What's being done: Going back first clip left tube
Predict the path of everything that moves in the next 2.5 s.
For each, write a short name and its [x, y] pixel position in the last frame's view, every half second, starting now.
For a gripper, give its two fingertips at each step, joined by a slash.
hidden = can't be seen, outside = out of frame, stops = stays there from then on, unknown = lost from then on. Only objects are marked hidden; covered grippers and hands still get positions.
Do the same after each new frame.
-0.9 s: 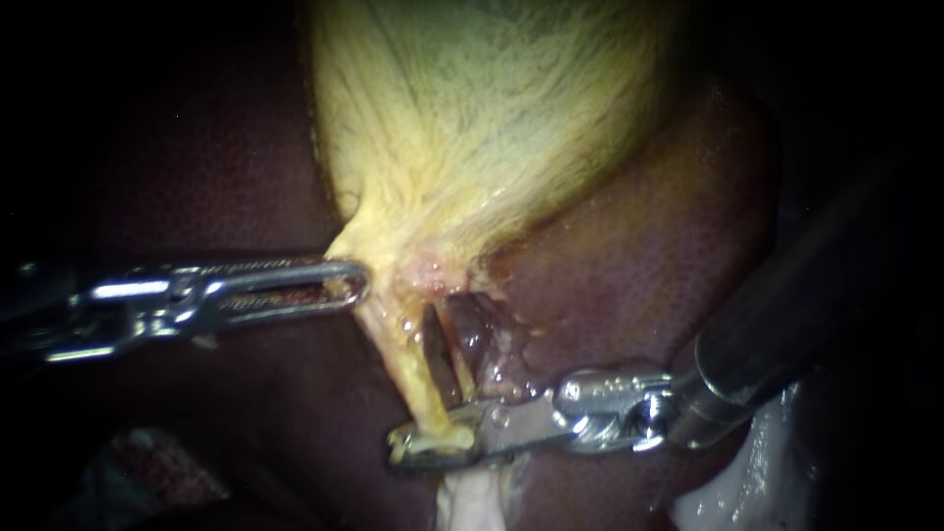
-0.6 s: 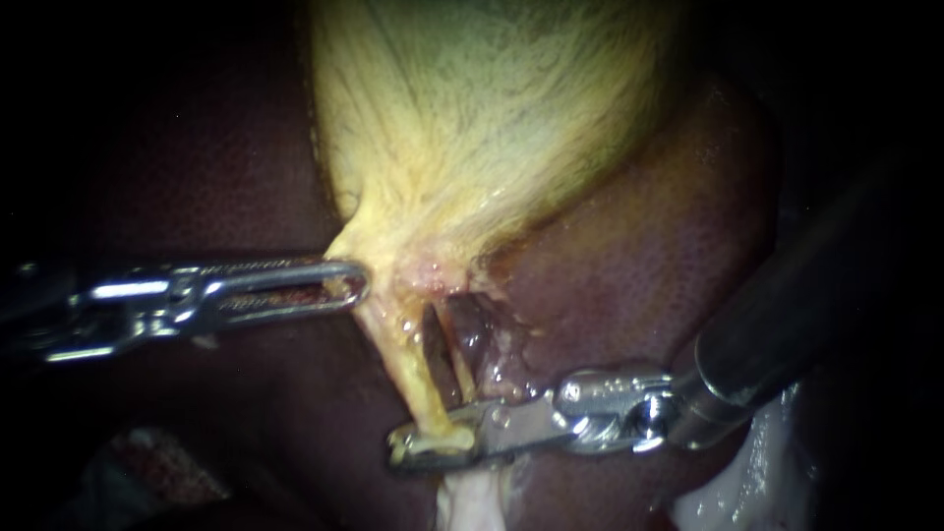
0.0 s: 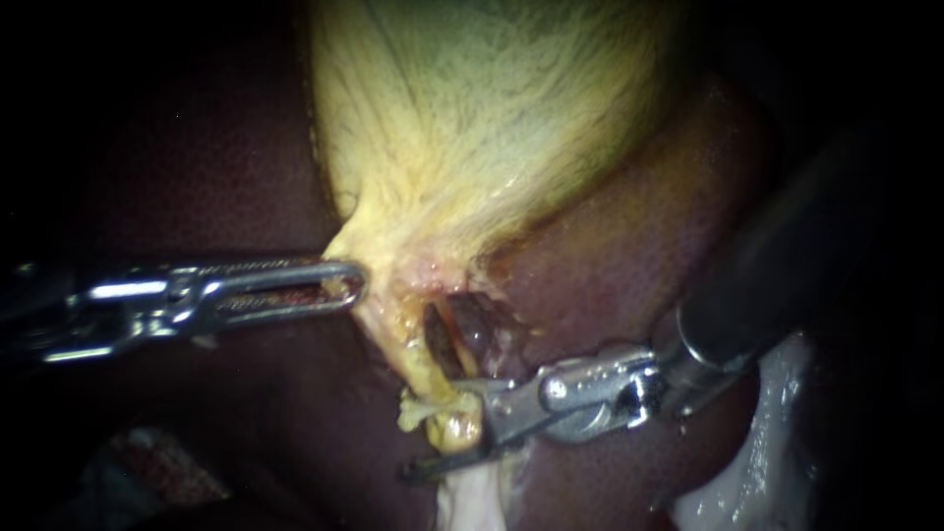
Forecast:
left gripper: [363, 274]/[363, 289] [361, 274]/[361, 289] [358, 274]/[358, 289] [358, 273]/[358, 288] [385, 263]/[385, 277] [434, 270]/[434, 285]
right gripper: [404, 389]/[403, 475] [417, 355]/[410, 445] [507, 350]/[500, 440] [558, 311]/[549, 404] [559, 298]/[552, 391] [562, 294]/[553, 385]

